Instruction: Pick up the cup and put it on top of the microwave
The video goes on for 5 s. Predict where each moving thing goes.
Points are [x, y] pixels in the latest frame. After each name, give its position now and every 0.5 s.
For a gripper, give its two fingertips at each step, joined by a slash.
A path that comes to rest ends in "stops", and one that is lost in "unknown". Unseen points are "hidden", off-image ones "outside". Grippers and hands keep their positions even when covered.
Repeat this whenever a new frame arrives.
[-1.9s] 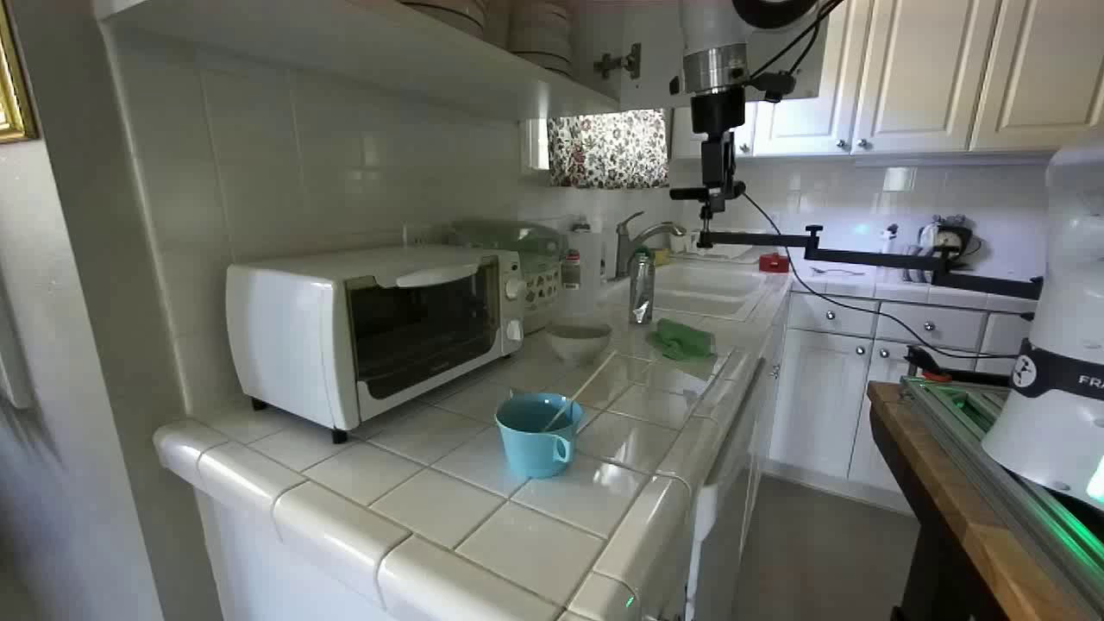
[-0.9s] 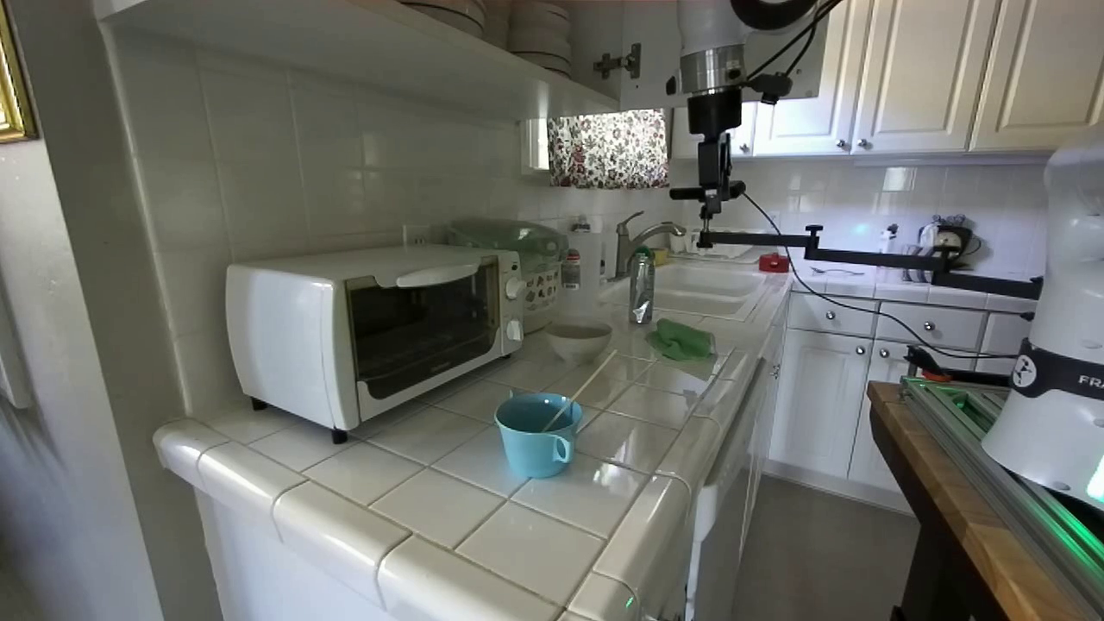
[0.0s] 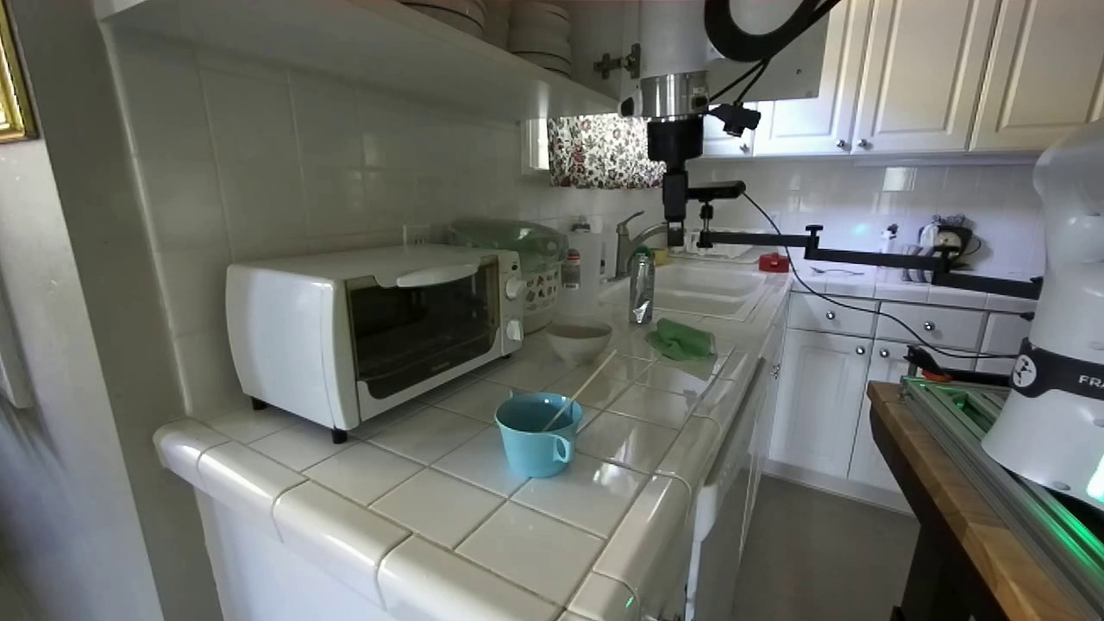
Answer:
gripper: [675, 228]/[675, 245] [663, 243]/[659, 263] [665, 241]/[657, 260] [656, 263]/[624, 279] [640, 315]/[593, 330] [598, 373]/[540, 389] [560, 387]/[493, 407] [568, 390]/[500, 415] [585, 375]/[519, 398] [592, 384]/[526, 409] [601, 419]/[534, 444]

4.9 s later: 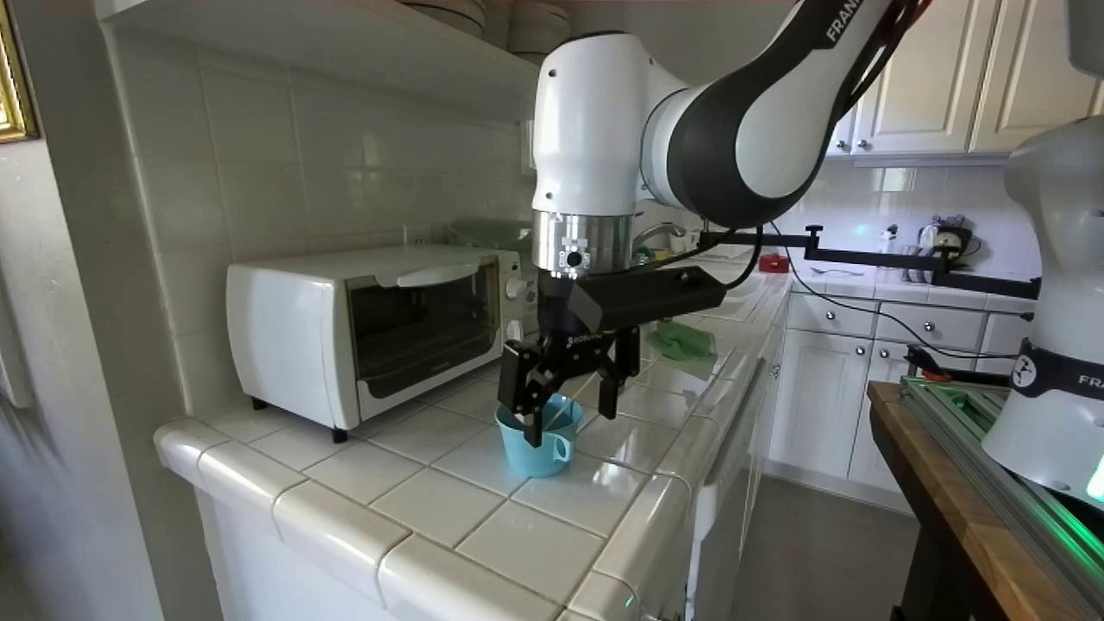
blue plastic cup: [538, 435] [537, 435] [535, 435] [536, 435] [532, 436] [524, 436] [529, 441] [528, 418] [530, 377] [532, 332] [525, 294]
gripper: [602, 415]/[535, 441] [580, 432]/[508, 449] [571, 455]/[489, 471] [584, 456]/[505, 470] [561, 454]/[513, 463] [548, 462]/[537, 464] [559, 470]/[548, 473] [561, 439]/[550, 442] [566, 406]/[555, 409] [570, 340]/[560, 342] [569, 301]/[560, 303]

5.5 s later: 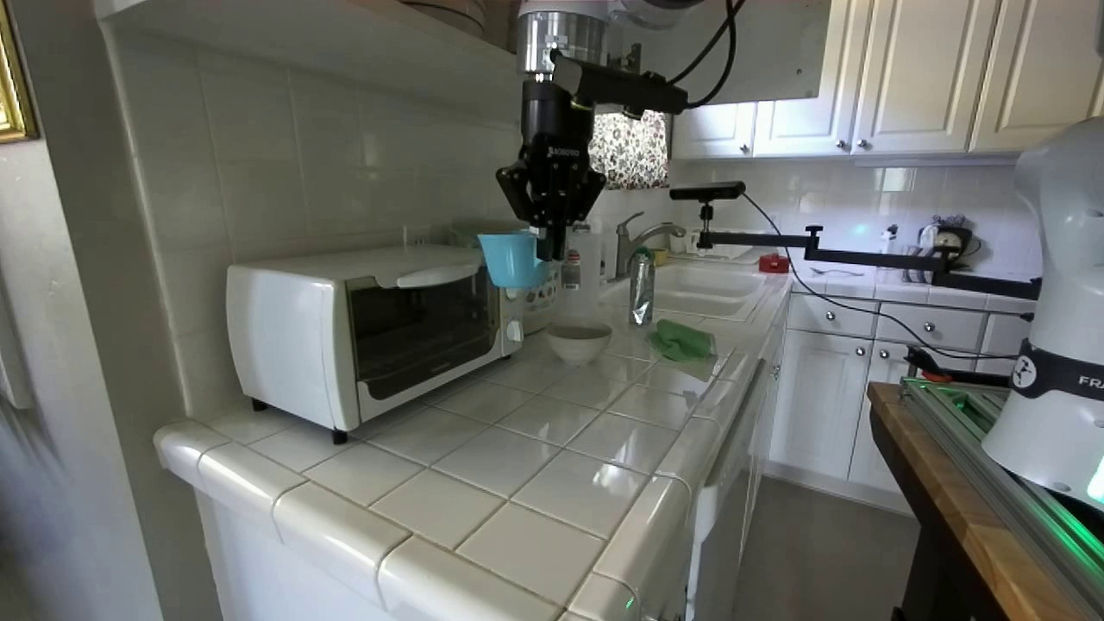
blue plastic cup: [514, 260] [507, 215] [485, 210] [472, 215] [459, 219] [456, 218] [453, 219] [449, 220] [444, 222] stops
gripper: [553, 259]/[545, 260] [546, 212]/[538, 213] [521, 207]/[513, 207] [496, 214]/[489, 215] [497, 214]/[490, 215] [495, 211]/[487, 212] [493, 215]/[485, 216] [498, 234]/[490, 236] [486, 230]/[479, 232] [468, 219]/[460, 220] [468, 228]/[460, 229]

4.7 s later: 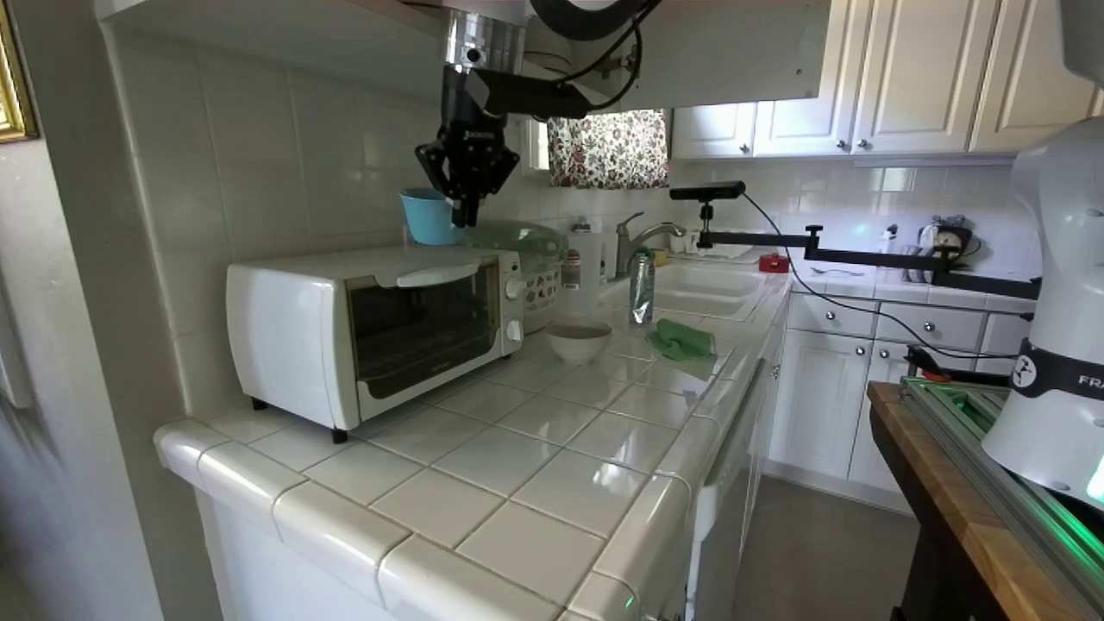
gripper: [466, 223]/[459, 224] [464, 231]/[457, 232] [465, 235]/[456, 235] [458, 222]/[449, 222] [463, 235]/[455, 235] [460, 240]/[452, 240] [460, 240]/[452, 240] [474, 237]/[441, 239] [489, 226]/[427, 228] [504, 200]/[439, 204] [536, 174]/[470, 179]

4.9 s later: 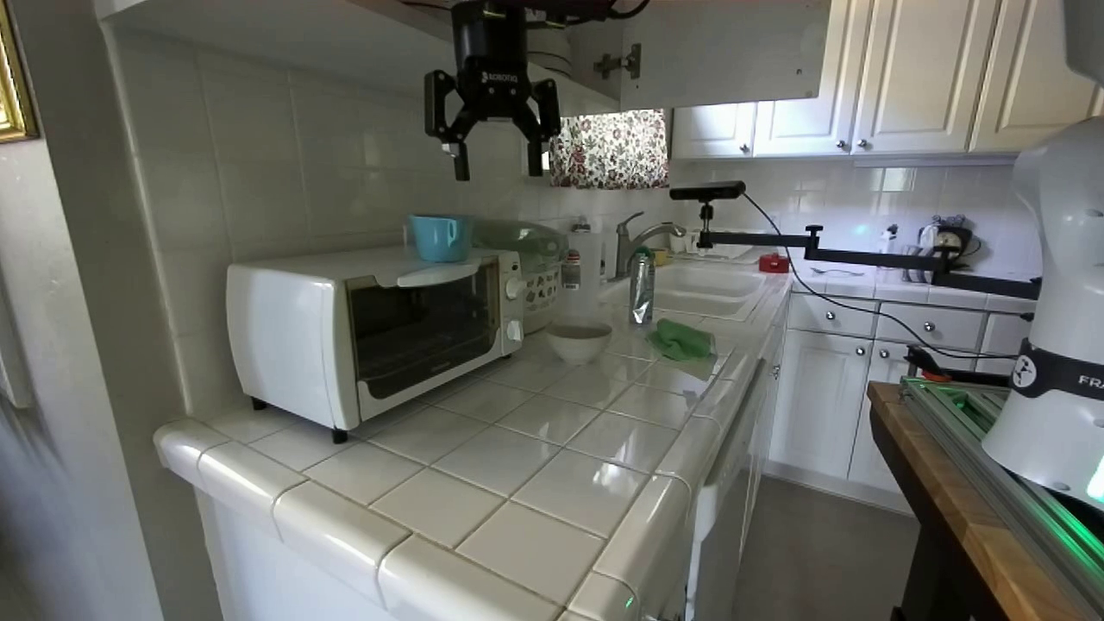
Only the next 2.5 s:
gripper: [532, 177]/[466, 181] [567, 152]/[510, 154] [608, 114]/[554, 112] [670, 126]/[623, 129] [717, 142]/[684, 145] [716, 148]/[692, 147]

